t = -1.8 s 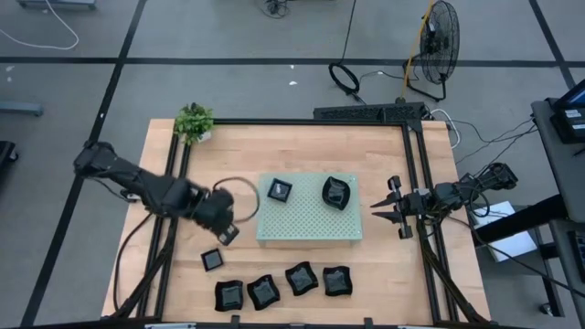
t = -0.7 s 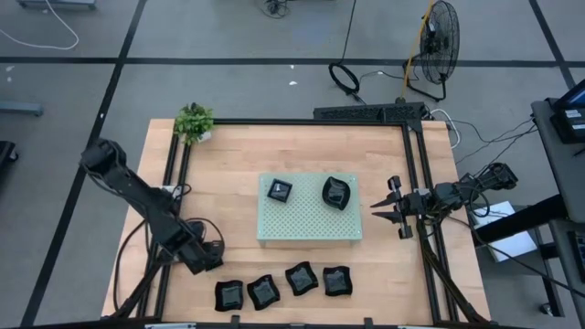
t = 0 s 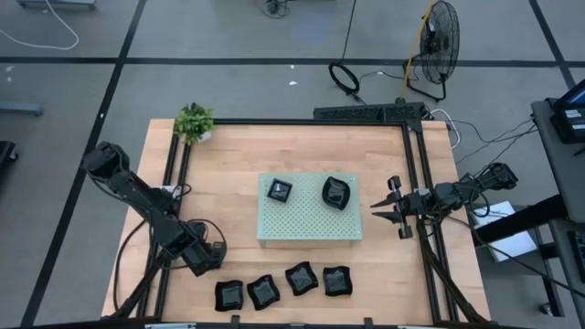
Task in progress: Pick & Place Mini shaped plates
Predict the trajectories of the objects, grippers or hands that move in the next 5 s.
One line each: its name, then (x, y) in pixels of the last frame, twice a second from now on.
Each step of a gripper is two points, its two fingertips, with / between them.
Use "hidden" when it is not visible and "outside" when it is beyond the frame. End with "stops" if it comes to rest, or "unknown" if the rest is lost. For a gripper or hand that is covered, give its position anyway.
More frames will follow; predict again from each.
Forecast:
small black square dish: (212, 260) (220, 249) (241, 214) (263, 188) (269, 188) (275, 189) (280, 190) stops
robot's left gripper: (202, 257)/(205, 257) (213, 246)/(213, 246) (236, 204)/(237, 204) (261, 176)/(261, 176) (275, 178)/(275, 178) (274, 177)/(276, 179) (255, 190)/(256, 192) (239, 241)/(239, 244) (231, 240)/(230, 243) (220, 193)/(220, 196) (218, 193)/(218, 196)

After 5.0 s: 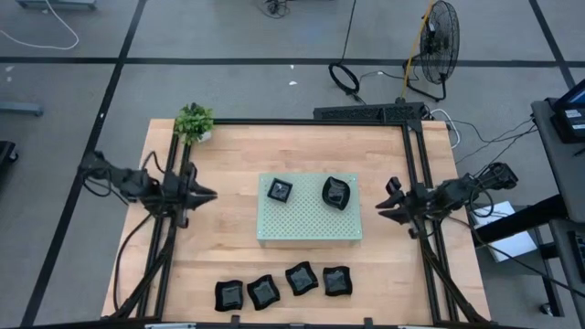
rounded black dish: (335, 193) (335, 193) (335, 193) (331, 193) (324, 193) stops
mint green perforated rack: (309, 207) (309, 207) (309, 207) (302, 206) (292, 205) stops
robot's left gripper: (218, 193)/(218, 196) (230, 204)/(229, 207) stops
robot's right gripper: (377, 212)/(375, 208) (395, 242)/(387, 234) (337, 271)/(335, 259) (340, 275)/(340, 264) (342, 281)/(342, 271) (353, 279)/(358, 272) (348, 282)/(352, 277) (345, 279)/(349, 273) (340, 280)/(344, 275) stops

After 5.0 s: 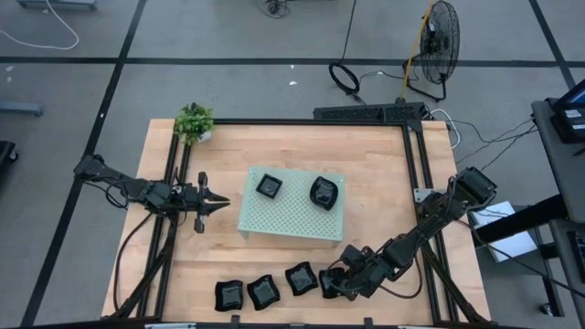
black wavy-edged plate: (334, 282) (339, 296) (324, 288) (297, 236) (284, 216) (284, 212) stops
robot's right gripper: (340, 281)/(343, 277) (346, 287)/(346, 287) (324, 277)/(324, 277) (296, 220)/(296, 220) (288, 201)/(288, 201) (290, 199)/(290, 198) (295, 195)/(297, 190) (337, 187)/(340, 181) (359, 187)/(360, 181) (367, 185)/(367, 179) (372, 182)/(373, 176)

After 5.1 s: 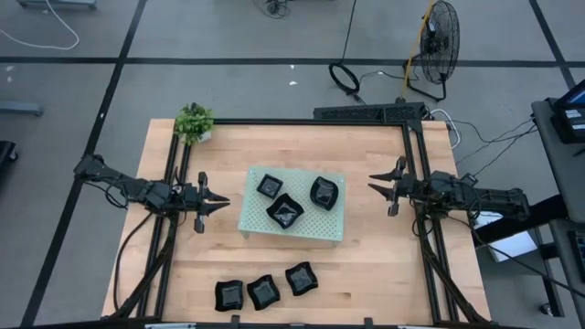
black wavy-edged plate: (229, 295) (229, 295) (229, 295) (229, 295) (229, 295) (229, 295) (229, 295) (229, 295) (230, 293) (233, 288) (241, 275)
robot's left gripper: (230, 201)/(230, 204) (230, 200)/(230, 204) (223, 193)/(223, 196) (220, 199)/(218, 202) (232, 261)/(233, 264) (207, 305)/(210, 306) (201, 292)/(214, 294) (207, 292)/(220, 294) (211, 295)/(219, 296) (215, 295)/(216, 295) (231, 270)/(231, 270)

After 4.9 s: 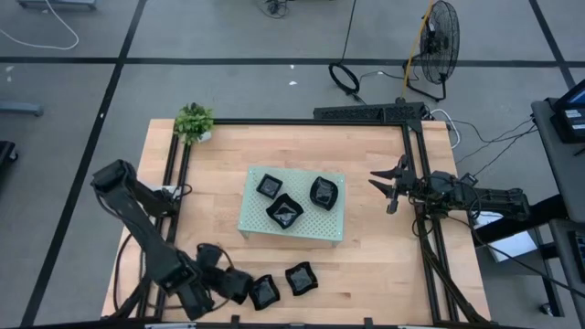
black wavy-edged plate: (236, 285) (260, 234) (278, 212) (284, 211) stops
robot's left gripper: (225, 278)/(225, 278) (252, 217)/(252, 217) (279, 194)/(279, 194) (277, 199)/(277, 199) (279, 201)/(279, 201) (276, 203)/(278, 207) (283, 255)/(284, 259) (267, 276)/(272, 283) (257, 284)/(263, 292) (254, 280)/(260, 289) (250, 273)/(256, 283)

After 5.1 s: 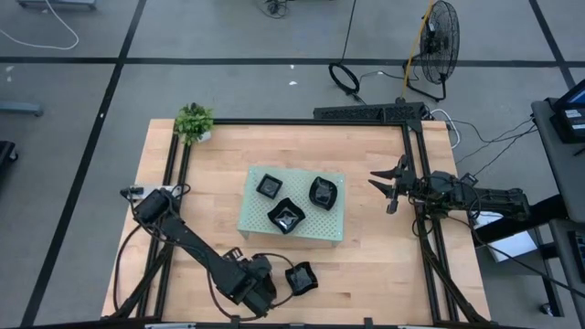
black wavy-edged plate: (261, 291) (261, 291) (261, 291) (264, 293) (265, 293) (265, 293) (264, 293) (265, 291) (272, 282) (278, 273) (287, 228)
robot's left gripper: (247, 271)/(253, 281) (251, 274)/(257, 283) (251, 276)/(256, 284) (256, 279)/(257, 281) (257, 280)/(260, 283) (259, 282)/(261, 285) (261, 282)/(263, 285) (258, 283)/(260, 286) (262, 289)/(262, 289) (273, 263)/(273, 263) (281, 209)/(281, 209)

